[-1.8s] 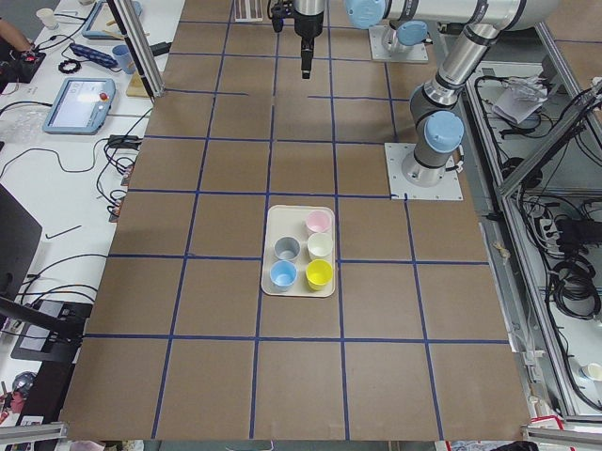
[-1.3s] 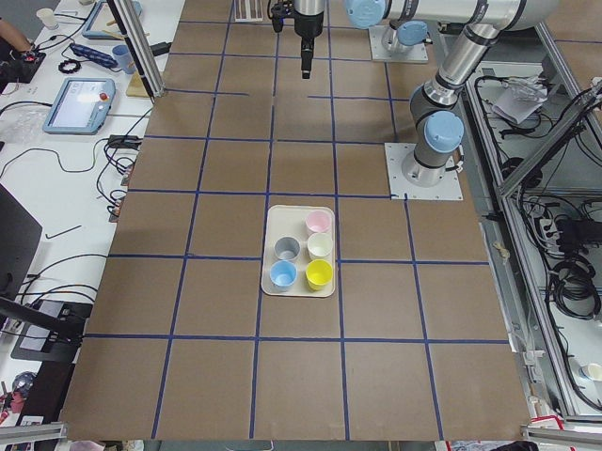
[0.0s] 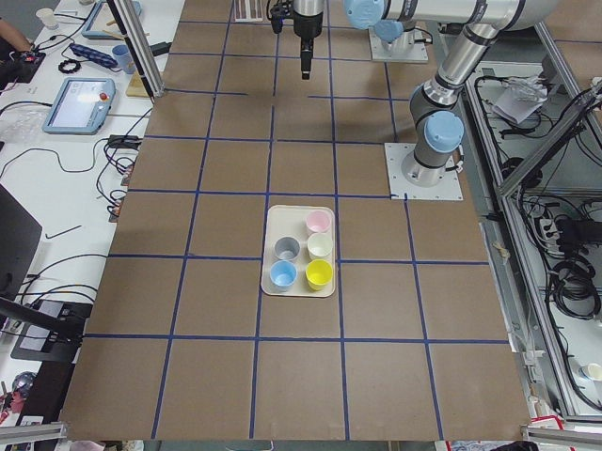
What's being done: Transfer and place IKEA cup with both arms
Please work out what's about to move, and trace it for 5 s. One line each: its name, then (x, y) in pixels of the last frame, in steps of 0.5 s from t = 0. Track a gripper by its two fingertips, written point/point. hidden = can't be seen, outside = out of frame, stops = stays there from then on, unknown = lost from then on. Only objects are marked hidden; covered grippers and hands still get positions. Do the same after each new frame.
robot's left gripper: (306, 80)/(307, 61) (306, 82)/(307, 63) (305, 83)/(306, 64) (303, 79)/(303, 58) (293, 64)/(291, 36) (290, 43)/(286, 13) (286, 30)/outside (283, 17)/outside (281, 10)/outside (278, 4)/outside (279, 1)/outside

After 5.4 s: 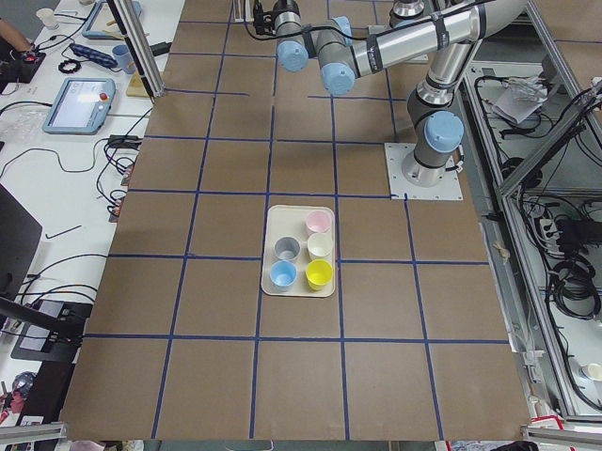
light blue cup: hidden hidden hidden hidden hidden hidden hidden hidden hidden (277, 54) (279, 74)
robot's left gripper: (282, 0)/outside outside outside outside outside outside outside outside outside (270, 32)/(270, 31) (275, 67)/(275, 66)

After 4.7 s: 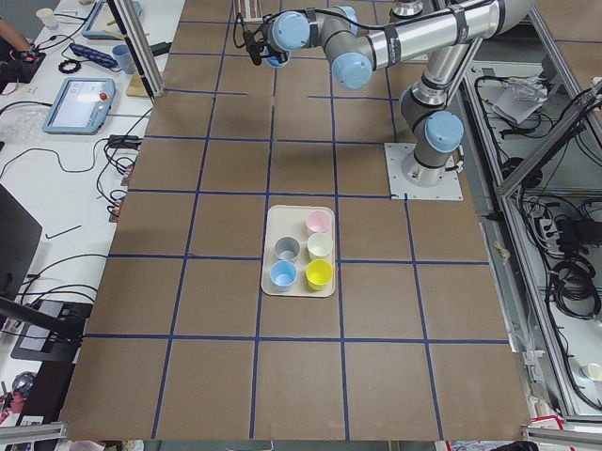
light blue cup: (277, 54) (281, 92) (286, 130) (284, 164) (278, 193) (277, 204) (276, 215) (276, 223) (279, 222) stops
robot's left gripper: (271, 49)/(271, 48) (283, 88)/(282, 86) (294, 127)/(294, 126) (288, 163)/(288, 162) (282, 192)/(283, 191) (279, 209)/(280, 208) (280, 217)/(281, 216) (282, 218)/(283, 217) (286, 225)/(290, 210) (284, 211)/(288, 188) (276, 161)/(280, 140)

